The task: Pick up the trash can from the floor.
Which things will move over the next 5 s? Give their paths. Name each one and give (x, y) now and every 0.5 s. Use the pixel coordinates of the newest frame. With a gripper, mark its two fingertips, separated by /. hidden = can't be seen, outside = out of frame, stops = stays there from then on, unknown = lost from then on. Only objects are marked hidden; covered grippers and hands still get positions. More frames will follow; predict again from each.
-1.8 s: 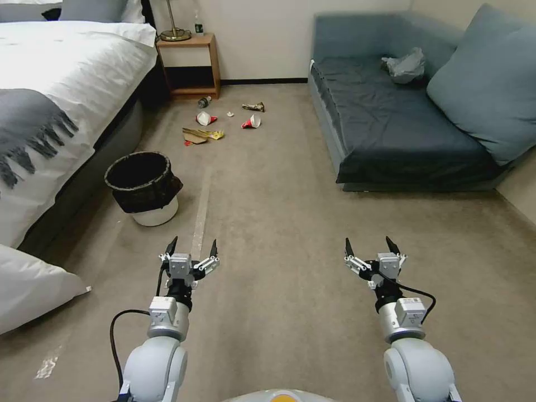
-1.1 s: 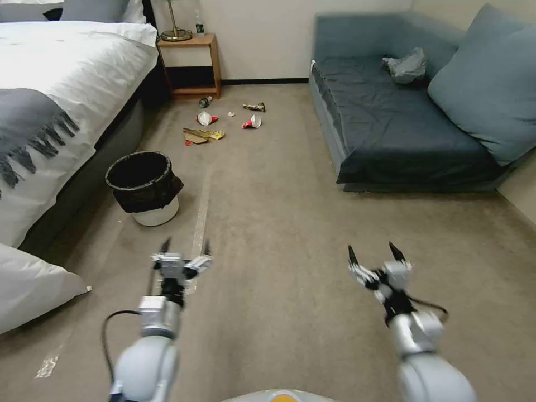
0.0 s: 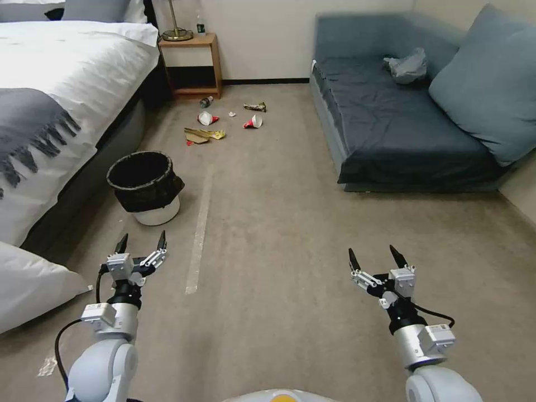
trash can with black liner: (146, 188) (178, 179) (190, 176) (198, 175) (197, 180) (193, 190) (189, 202) (186, 214) (179, 229) (176, 238) (173, 246)
robot's left gripper: (127, 233)/(164, 229) (126, 232)/(163, 227) (124, 230)/(161, 225) (123, 230)/(160, 224) (124, 230)/(161, 224) (122, 229)/(160, 223) (121, 228)/(159, 222) (120, 227)/(158, 221) (120, 227)/(158, 221) (119, 230)/(157, 223) (115, 233)/(153, 223)
robot's right gripper: (391, 245)/(351, 249) (391, 246)/(351, 249) (391, 242)/(351, 247) (390, 242)/(351, 249) (389, 241)/(350, 248) (387, 241)/(348, 248) (383, 242)/(344, 250) (381, 242)/(343, 250) (380, 242)/(341, 250) (378, 243)/(340, 251) (378, 236)/(339, 245)

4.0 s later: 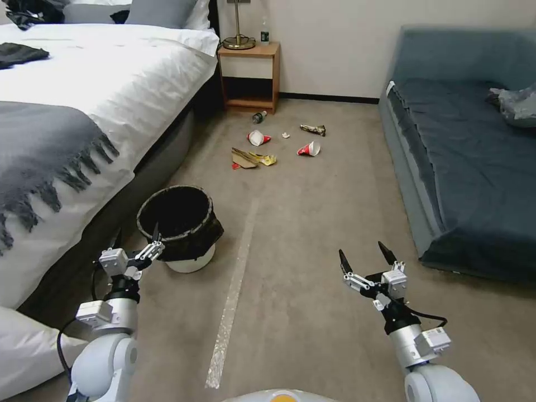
trash can with black liner: (179, 229) (176, 238) (173, 246) (170, 255) (167, 256) (169, 256) (170, 255) (170, 255) (173, 255) (175, 255) (174, 245)
robot's left gripper: (120, 227)/(158, 221) (119, 230)/(157, 223) (115, 233)/(153, 223) (114, 250)/(146, 230) (132, 266)/(158, 242) (128, 259)/(153, 235) (124, 256)/(149, 232) (121, 274)/(147, 249) (134, 274)/(150, 258) (138, 266)/(139, 265) (132, 244)/(134, 243)
robot's right gripper: (380, 242)/(341, 250) (378, 243)/(340, 251) (378, 236)/(339, 245) (372, 236)/(334, 247) (374, 235)/(337, 246) (371, 234)/(334, 244) stops

